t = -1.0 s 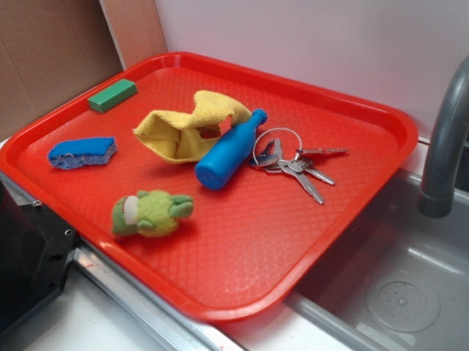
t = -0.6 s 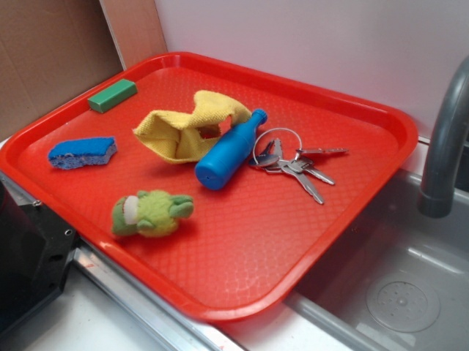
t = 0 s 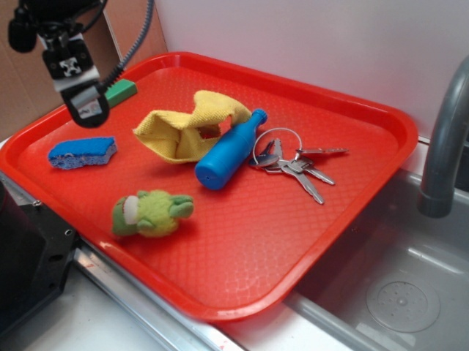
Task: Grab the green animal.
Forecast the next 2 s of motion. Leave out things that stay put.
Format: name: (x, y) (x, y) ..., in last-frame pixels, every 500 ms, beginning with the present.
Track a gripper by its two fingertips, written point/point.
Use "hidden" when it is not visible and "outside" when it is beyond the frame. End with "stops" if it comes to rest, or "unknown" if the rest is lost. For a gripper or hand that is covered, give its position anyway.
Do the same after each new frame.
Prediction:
green plush animal: (151, 214) (151, 214) (148, 216) (134, 193) (95, 110)
robot's right gripper: (87, 79)/(100, 109) (127, 146)/(134, 187) (155, 194)/(161, 242) (158, 219)/(164, 257) (111, 118)/(132, 134)

